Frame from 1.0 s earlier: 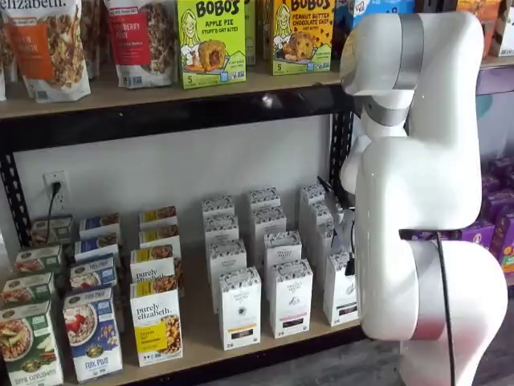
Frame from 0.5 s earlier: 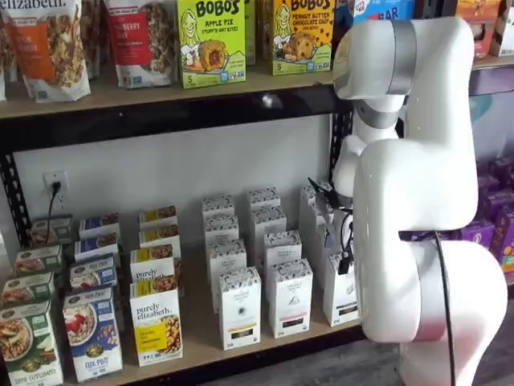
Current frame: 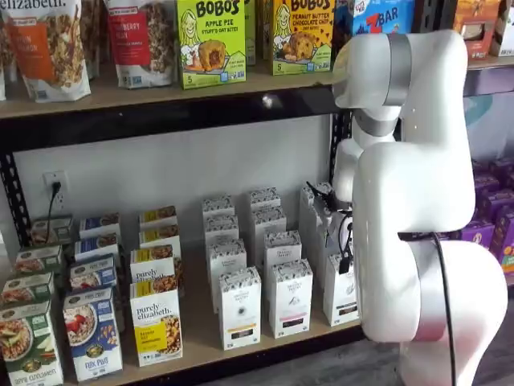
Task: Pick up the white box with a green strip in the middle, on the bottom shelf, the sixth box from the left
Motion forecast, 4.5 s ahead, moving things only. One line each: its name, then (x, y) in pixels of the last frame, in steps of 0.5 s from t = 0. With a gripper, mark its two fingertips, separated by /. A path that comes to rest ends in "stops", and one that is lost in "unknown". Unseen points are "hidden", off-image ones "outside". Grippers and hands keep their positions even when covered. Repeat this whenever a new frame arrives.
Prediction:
white box with green strip: (345, 288) (345, 288) (345, 288) (345, 288) (345, 288) (345, 288) (344, 290) (344, 292) (345, 298) (345, 301)
robot gripper: (344, 273)/(335, 248) (345, 276)/(337, 251) (347, 279)/(338, 256) (348, 283)/(339, 260) (348, 283)/(340, 264) (347, 282)/(341, 268) (347, 285)/(341, 270) (348, 285)/(342, 271) (350, 291)/(344, 276) (351, 294)/(345, 279)

